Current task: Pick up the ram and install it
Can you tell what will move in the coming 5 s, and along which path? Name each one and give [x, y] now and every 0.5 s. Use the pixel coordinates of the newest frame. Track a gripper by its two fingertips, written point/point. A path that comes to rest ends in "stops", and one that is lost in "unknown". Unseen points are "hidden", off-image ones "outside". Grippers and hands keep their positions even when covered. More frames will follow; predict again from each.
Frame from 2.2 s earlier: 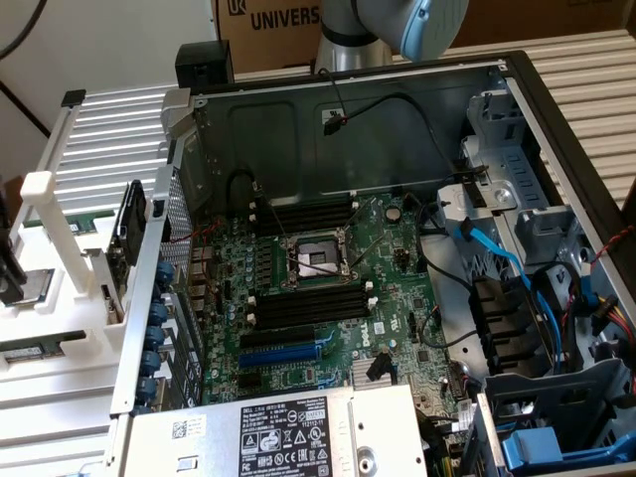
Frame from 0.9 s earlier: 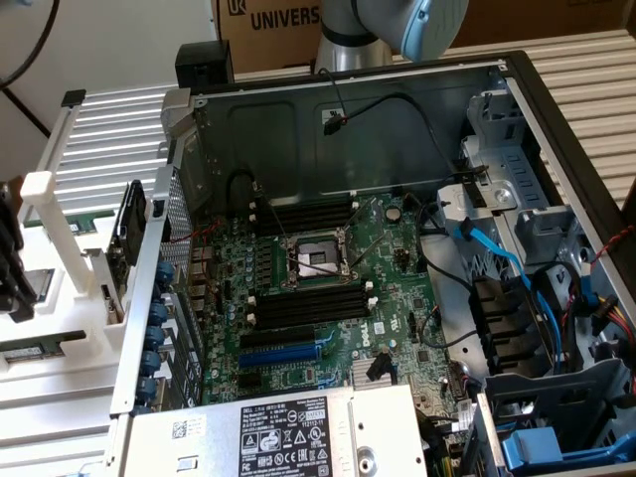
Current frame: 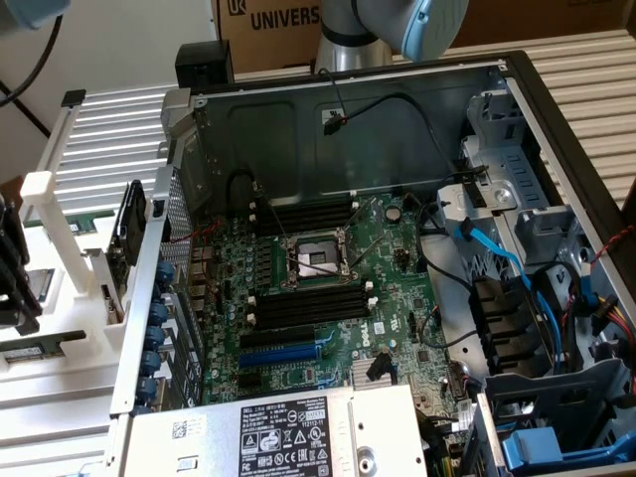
black two-finger gripper: [28, 332]/[33, 312] [29, 336]/[34, 316] [31, 339]/[36, 319] [32, 342]/[37, 322] [34, 345]/[39, 325] [36, 348]/[41, 328] [37, 350]/[42, 330] [39, 351]/[44, 331] [42, 352]/[47, 332] stops

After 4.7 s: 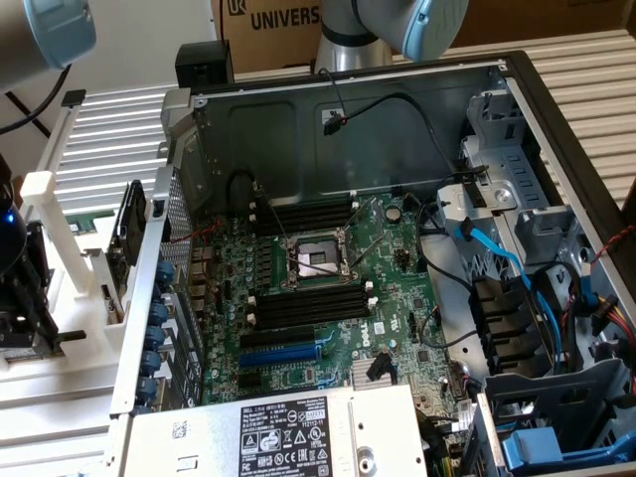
green RAM stick: [33, 347] [33, 347] [33, 346] [33, 346] [33, 346] [32, 344] [29, 339] [25, 330] [21, 321] [16, 312] [12, 302]
black two-finger gripper: [45, 355]/[50, 335] [45, 354]/[49, 335] [45, 350]/[47, 339] [46, 347]/[47, 341] [46, 347]/[47, 341] [45, 345]/[46, 339] [42, 339]/[43, 333] [37, 330]/[38, 324] [32, 321]/[33, 315] [27, 311]/[29, 306] [23, 304]/[25, 298]

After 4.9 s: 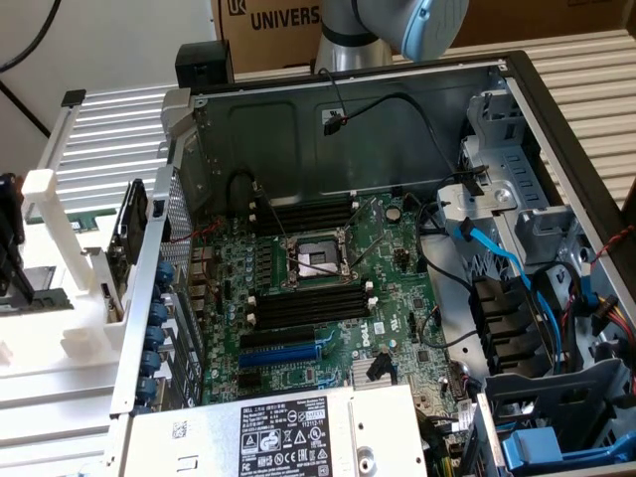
green RAM stick: [13, 305] [10, 289] [6, 274] [3, 258] [0, 241] [0, 221] [0, 214] [0, 207] [0, 199] [0, 184] [0, 169]

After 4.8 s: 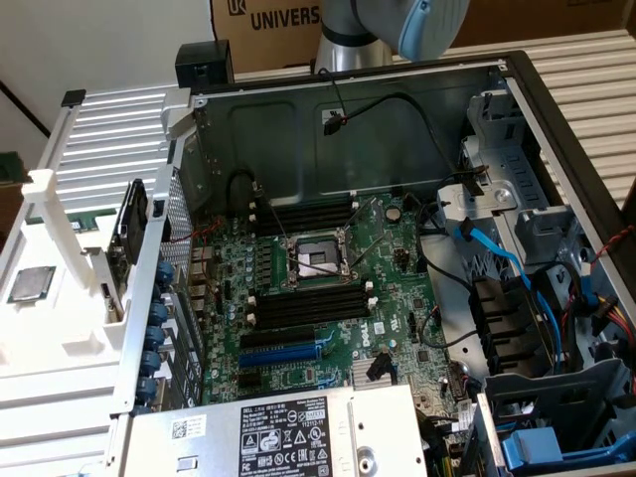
green RAM stick: [0, 175] [0, 159] [0, 143] [1, 131] [5, 121] [18, 108] [35, 99] [55, 92] [75, 84] [95, 79] [120, 79]
black two-finger gripper: outside outside [4, 134]/[6, 129] [10, 128]/[12, 123] [19, 119]/[21, 114] [32, 106]/[34, 101] [50, 96]/[52, 91] [70, 89]/[71, 84] [89, 81]/[91, 76] [110, 75]/[111, 70] [135, 75]/[136, 70]

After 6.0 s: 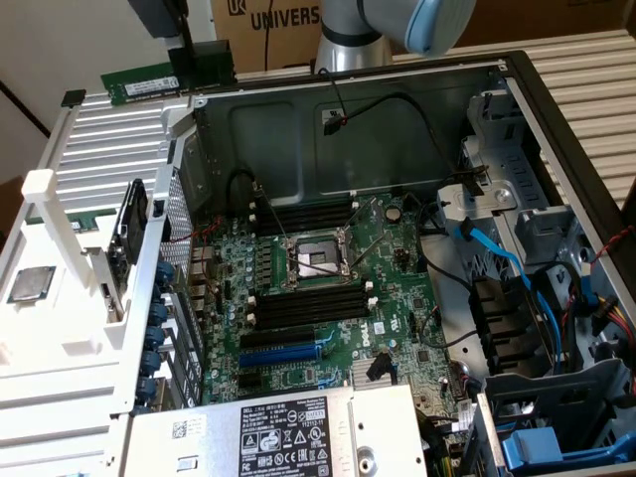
green RAM stick: [168, 79] [190, 76] [213, 74] [236, 74] [253, 85] [270, 96] [283, 114] [293, 129] [299, 136] stops
black two-finger gripper: [185, 75]/[186, 70] [208, 72]/[209, 67] [231, 70]/[232, 65] [253, 70]/[254, 65] [271, 81]/[272, 76] [289, 92]/[290, 87] [302, 111]/[302, 106] [312, 126]/[312, 121] [318, 133]/[318, 128] stops

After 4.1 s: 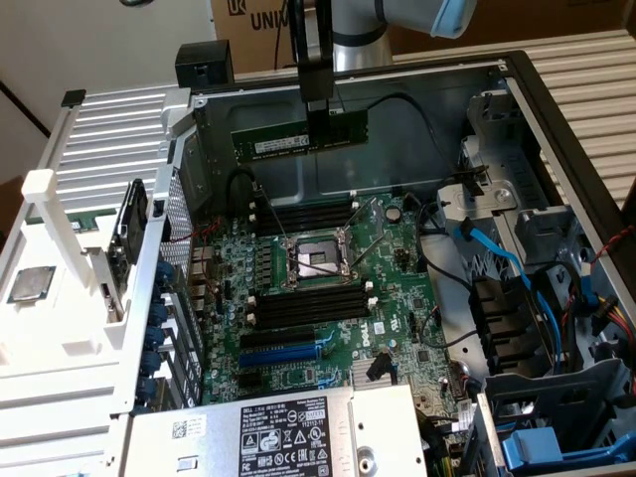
green RAM stick: [300, 137] [300, 137] [300, 137] [300, 137] [298, 136] [294, 135] [291, 139] [292, 142] [293, 143] [293, 146] [295, 152]
black two-finger gripper: [319, 134]/[319, 129] [319, 134]/[319, 129] [319, 134]/[319, 129] [319, 134]/[319, 129] [318, 132]/[318, 127] [314, 131]/[314, 126] [310, 135]/[310, 130] [311, 138]/[311, 133] [312, 140]/[312, 135] [312, 143]/[312, 138] [314, 149]/[314, 144]

